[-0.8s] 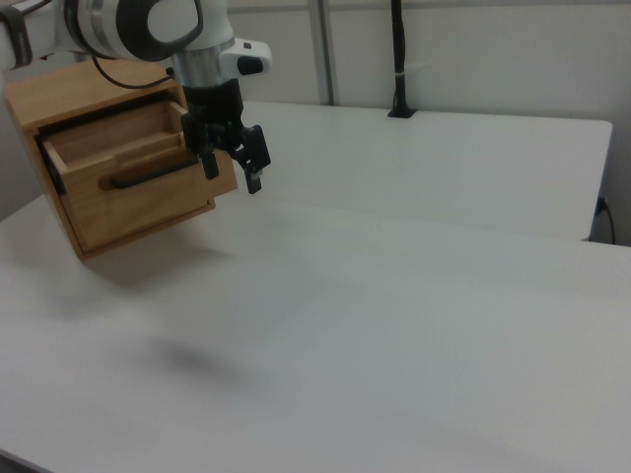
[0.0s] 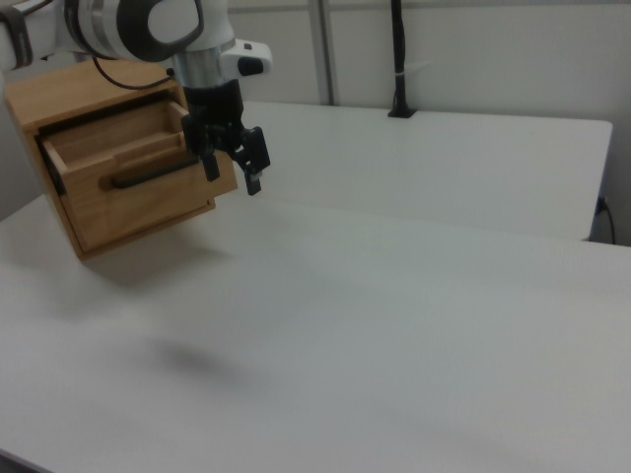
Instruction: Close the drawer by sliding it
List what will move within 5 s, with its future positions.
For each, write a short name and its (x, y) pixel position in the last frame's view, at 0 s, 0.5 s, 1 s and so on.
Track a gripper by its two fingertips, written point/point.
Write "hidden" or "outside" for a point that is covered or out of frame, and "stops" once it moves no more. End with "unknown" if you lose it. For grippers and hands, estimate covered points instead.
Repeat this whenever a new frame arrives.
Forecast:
wooden drawer with black handle: (139, 168) (139, 168) (139, 168) (139, 168) (134, 163) (127, 154) (121, 147) (118, 143) stops
gripper: (254, 193)/(216, 180) (237, 204)/(222, 203) (219, 211)/(218, 211) (194, 201)/(193, 201) (168, 180)/(167, 180) (148, 173)/(148, 173) (143, 168)/(143, 168) (133, 159)/(133, 159) (129, 154)/(128, 154) (127, 152)/(126, 152) (149, 156)/(141, 157)

